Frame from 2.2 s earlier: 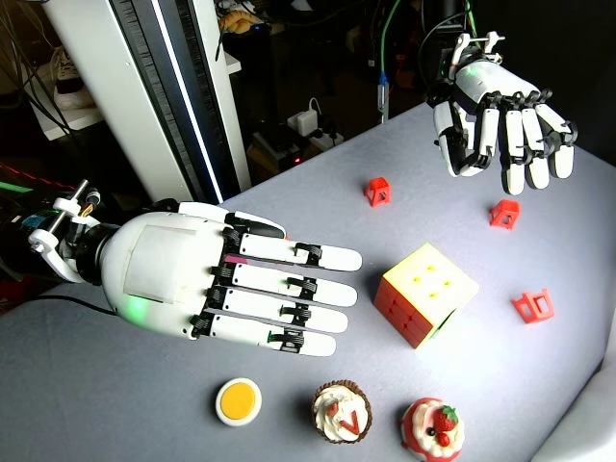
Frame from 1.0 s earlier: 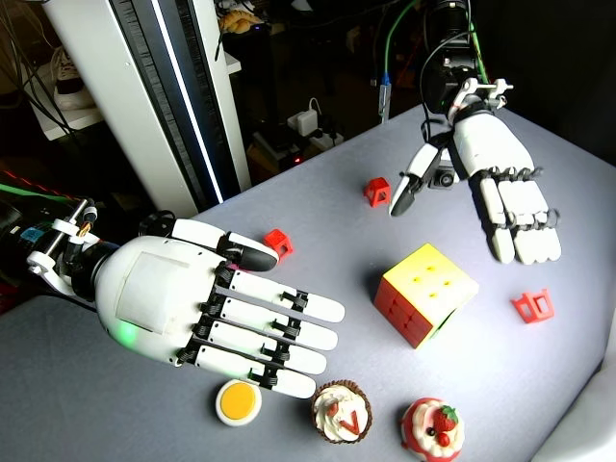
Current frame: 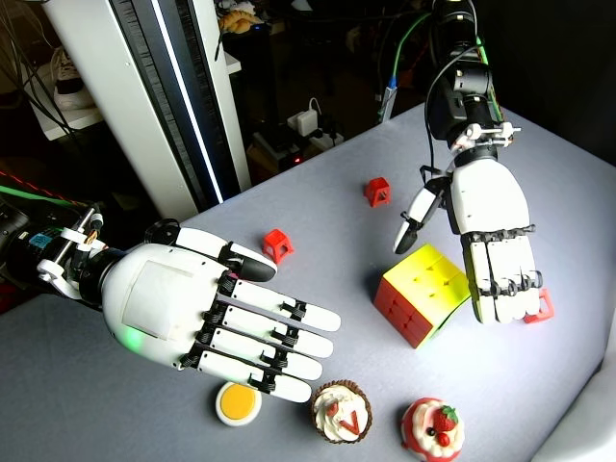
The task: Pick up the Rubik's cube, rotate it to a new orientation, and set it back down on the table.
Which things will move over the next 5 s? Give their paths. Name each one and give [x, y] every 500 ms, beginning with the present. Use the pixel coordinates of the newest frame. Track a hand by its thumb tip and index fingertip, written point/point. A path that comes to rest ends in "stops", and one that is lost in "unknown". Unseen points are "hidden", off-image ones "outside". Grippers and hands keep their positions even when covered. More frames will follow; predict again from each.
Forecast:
Rubik's cube: [424, 294] [424, 294] [424, 294] [424, 291] [423, 289] [422, 287] [426, 275] [436, 257] [439, 247] [439, 244] [439, 242]
left robot hand: [275, 271]/[339, 322] [275, 270]/[339, 322] [277, 266]/[340, 321] [276, 266]/[339, 320] [275, 266]/[338, 319] [274, 266]/[337, 318] [275, 259]/[342, 301] [300, 256]/[375, 291] [331, 258]/[412, 294] [353, 259]/[433, 297] [361, 256]/[432, 294]
right robot hand: [397, 252]/[485, 322] [396, 255]/[483, 326] [395, 259]/[472, 330] [395, 259]/[467, 326] [396, 259]/[462, 321] [397, 259]/[457, 317] [397, 243]/[454, 299] [403, 225]/[451, 270] [404, 215]/[450, 253] [402, 212]/[450, 247] [400, 210]/[448, 241]

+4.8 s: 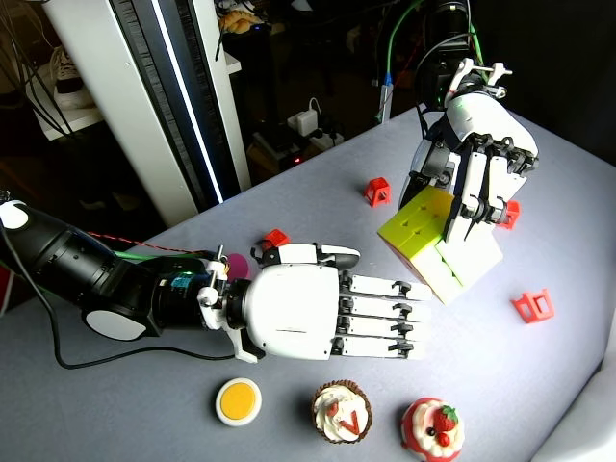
left robot hand: [358, 257]/[430, 294] [365, 255]/[434, 295] [367, 261]/[445, 295] [363, 250]/[434, 285] [360, 237]/[434, 262] [353, 230]/[429, 253] [342, 221]/[414, 243] [324, 205]/[383, 226] [321, 199]/[387, 214] [318, 194]/[390, 202] [319, 196]/[396, 202]
right robot hand: [402, 212]/[450, 244] [398, 208]/[445, 237] [396, 207]/[441, 237] [396, 208]/[441, 239] [396, 207]/[438, 237] [396, 207]/[437, 237] [398, 207]/[437, 236] [400, 208]/[442, 233] [401, 208]/[444, 222] [402, 208]/[446, 211] [401, 208]/[446, 204]

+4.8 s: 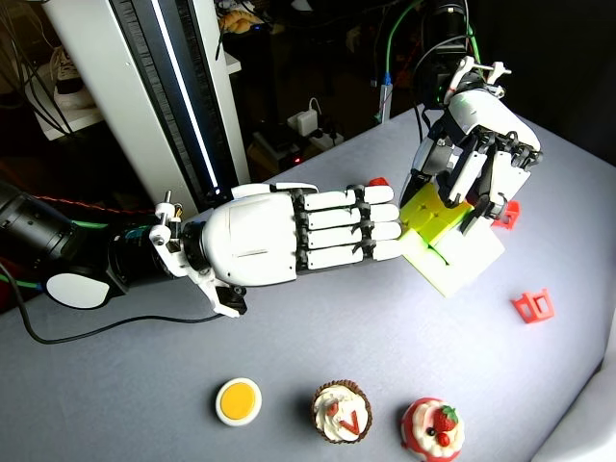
Rubik's cube: [447, 239] [446, 238] [446, 237] [446, 237] [448, 237] [448, 236] [445, 238] [431, 246] [424, 263] [425, 275] [425, 275]
left robot hand: [317, 191]/[393, 194] [324, 204]/[400, 214] [329, 212]/[405, 226] [331, 216]/[403, 231] [323, 216]/[390, 232] [320, 204]/[386, 215] [318, 188]/[390, 193] [310, 167]/[397, 170] [299, 167]/[402, 172] stops
right robot hand: [402, 208]/[448, 205] [400, 207]/[445, 203] [399, 207]/[442, 201] [398, 207]/[440, 201] [398, 209]/[442, 204] [399, 208]/[446, 203] [400, 207]/[445, 204] [400, 208]/[445, 219] [407, 221]/[456, 254] [411, 211]/[482, 260] [404, 184]/[498, 237]

